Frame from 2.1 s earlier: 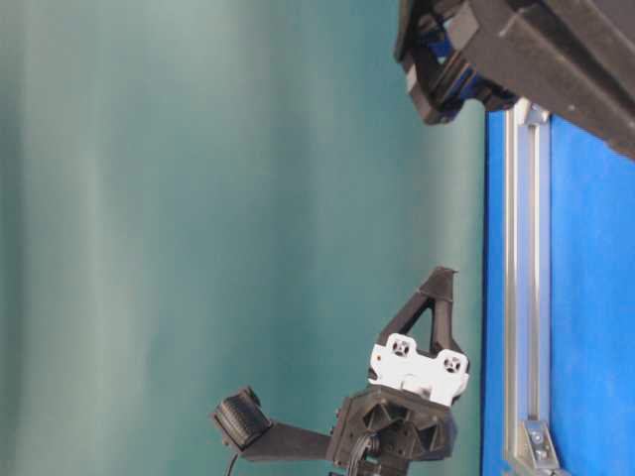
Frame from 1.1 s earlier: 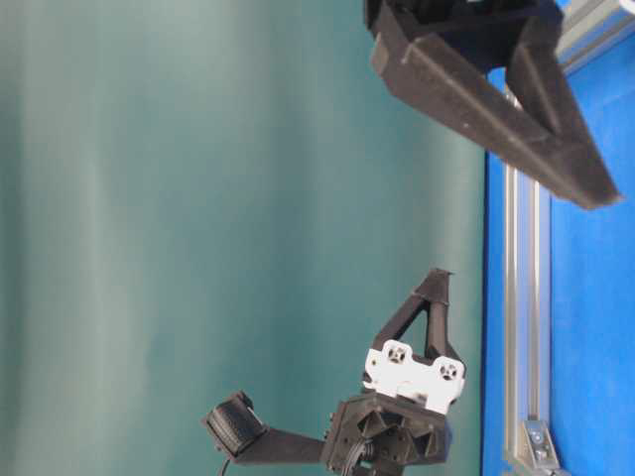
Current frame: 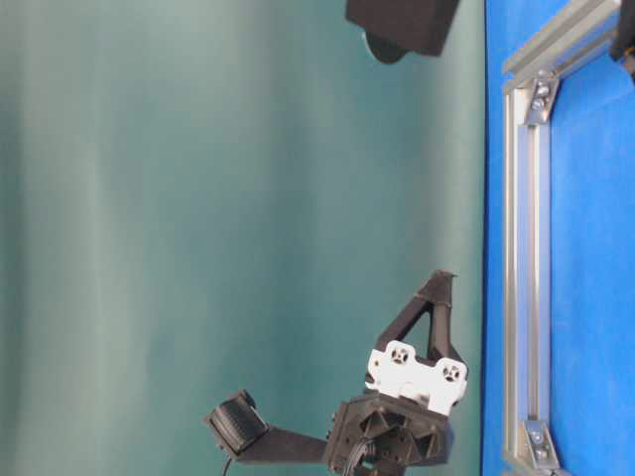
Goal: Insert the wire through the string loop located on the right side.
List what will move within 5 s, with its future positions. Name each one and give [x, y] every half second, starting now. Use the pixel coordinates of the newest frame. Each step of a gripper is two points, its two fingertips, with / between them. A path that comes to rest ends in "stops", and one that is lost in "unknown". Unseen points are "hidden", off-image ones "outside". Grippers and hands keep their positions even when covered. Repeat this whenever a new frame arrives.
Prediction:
left gripper: [451, 274]/[446, 272] [453, 275]/[448, 273] [456, 280]/[451, 278] [456, 282]/[451, 280] [456, 282]/[451, 280] [456, 282]/[451, 280] [458, 284]/[453, 282] [463, 290]/[458, 288] stops

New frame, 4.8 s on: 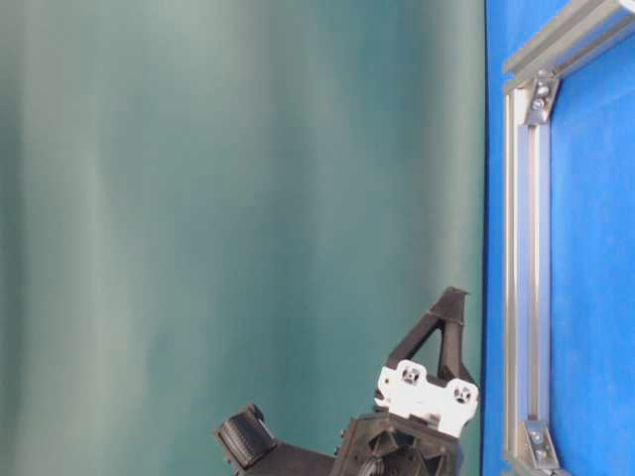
left gripper: [463, 292]/[458, 290] [463, 292]/[458, 290] [463, 292]/[458, 290] [463, 292]/[458, 290] [463, 292]/[458, 290] [464, 291]/[459, 289] [464, 291]/[459, 289] [468, 287]/[463, 285] [519, 278]/[512, 275] [623, 301]/[609, 295] [616, 279]/[602, 273]

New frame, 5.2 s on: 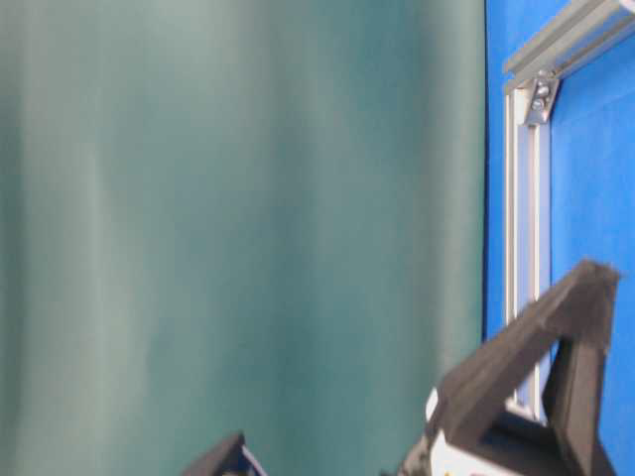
left gripper: [613, 271]/[599, 265] [605, 88]/[594, 83] [608, 60]/[596, 55] [633, 38]/[607, 52] outside outside outside outside outside outside outside

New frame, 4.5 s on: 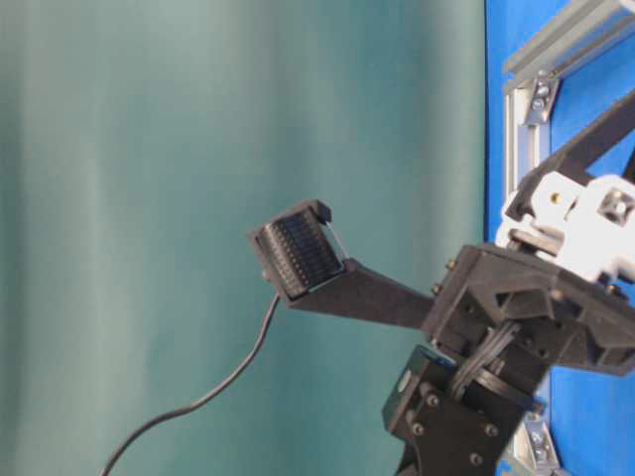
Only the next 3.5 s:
black wire: hidden hidden [609, 159] [606, 293] [609, 353] hidden hidden hidden

